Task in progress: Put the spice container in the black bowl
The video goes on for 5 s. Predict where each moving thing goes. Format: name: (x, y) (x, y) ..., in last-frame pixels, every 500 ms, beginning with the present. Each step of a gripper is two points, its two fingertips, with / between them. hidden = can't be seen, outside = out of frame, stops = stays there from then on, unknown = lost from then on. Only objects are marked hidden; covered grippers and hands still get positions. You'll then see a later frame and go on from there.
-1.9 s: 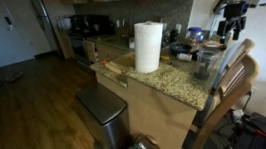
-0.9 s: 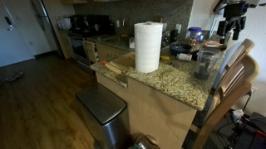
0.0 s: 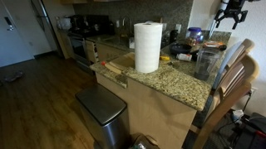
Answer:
gripper: (233, 29)/(218, 28) (224, 29)/(210, 27) (228, 37)/(217, 33) (227, 36)/(217, 32) (222, 36)/(216, 30) (221, 36)/(217, 29) (222, 41)/(217, 35) (220, 43)/(214, 39) (219, 48)/(212, 44) stops

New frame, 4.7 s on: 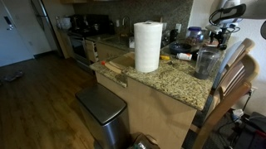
dark spice container: (222, 48) (220, 47) (218, 47) (216, 46) (215, 37) (210, 13) (206, 10) (199, 18) (193, 27) (193, 33) (193, 31)
gripper: (218, 48)/(211, 43) (217, 47)/(211, 43) (217, 50)/(210, 46) (215, 50)/(211, 48) (212, 41)/(209, 38) (214, 14)/(212, 9) (209, 11)/(205, 6) (203, 22)/(197, 18) (195, 28)/(190, 25) (196, 36)/(190, 33) (195, 33)/(190, 29)

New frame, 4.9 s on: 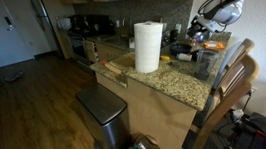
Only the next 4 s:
dark spice container: (193, 31) (191, 37) (188, 43) (186, 46) (183, 49) stops
gripper: (196, 32)/(191, 28) (185, 37)/(180, 33) (188, 48)/(183, 45) (198, 42)/(190, 38) (198, 41)/(188, 36) (198, 37)/(189, 31) (200, 23)/(194, 15) (210, 24)/(200, 19) (216, 22)/(203, 18)

